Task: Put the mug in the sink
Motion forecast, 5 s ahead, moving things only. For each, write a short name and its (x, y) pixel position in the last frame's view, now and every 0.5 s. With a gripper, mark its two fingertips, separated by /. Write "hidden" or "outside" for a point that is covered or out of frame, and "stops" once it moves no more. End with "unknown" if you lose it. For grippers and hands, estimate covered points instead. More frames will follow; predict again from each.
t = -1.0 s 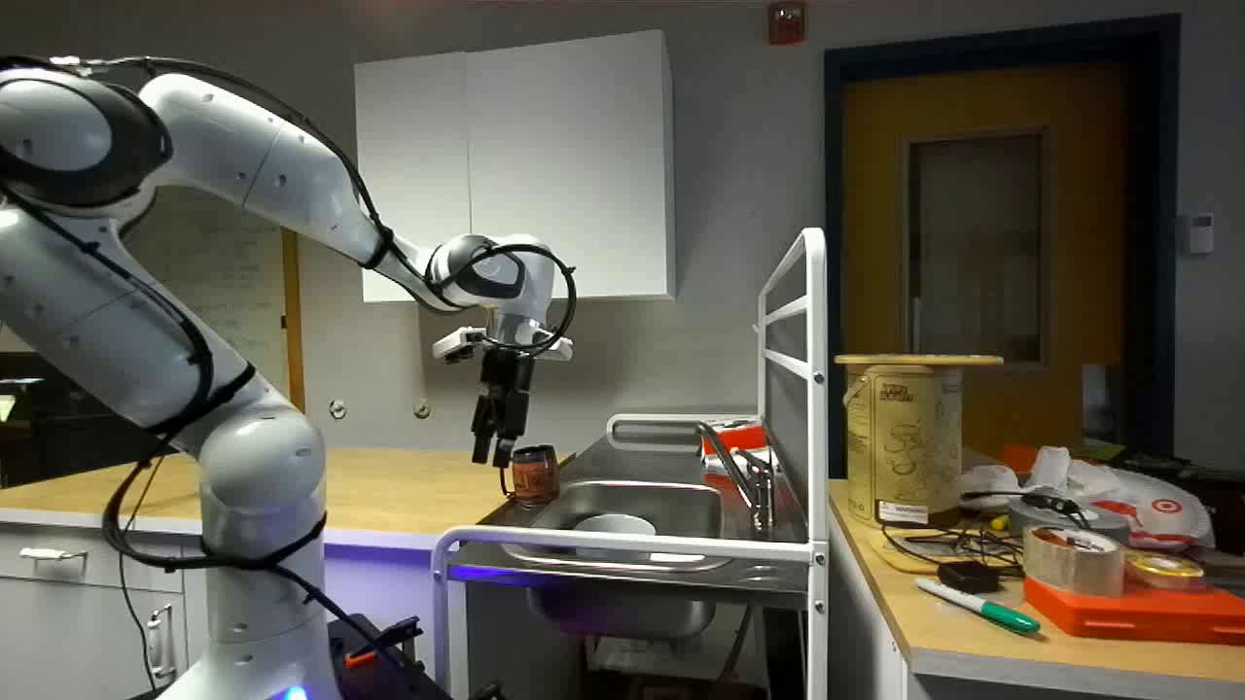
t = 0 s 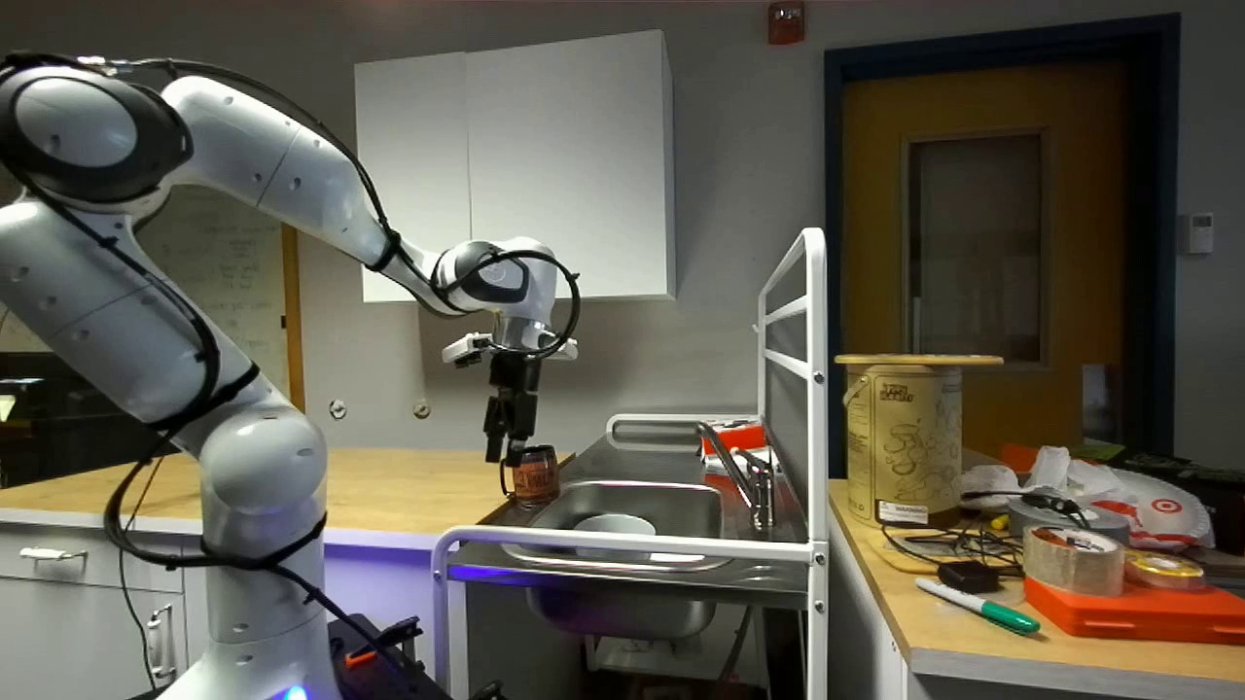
brown mug: (533, 473) (533, 473) (533, 473) (533, 473) (533, 473) (533, 473) (533, 473) (533, 473) (533, 473) (541, 474) (574, 494)
gripper: (513, 467)/(493, 463) (547, 454)/(530, 453) (568, 447)/(553, 446) (582, 451)/(568, 450) (565, 433)/(553, 433) (551, 416)/(540, 415) (551, 444)/(542, 443) (543, 465)/(538, 463) (540, 471)/(538, 470) (546, 470)/(546, 469) (582, 470)/(582, 470)

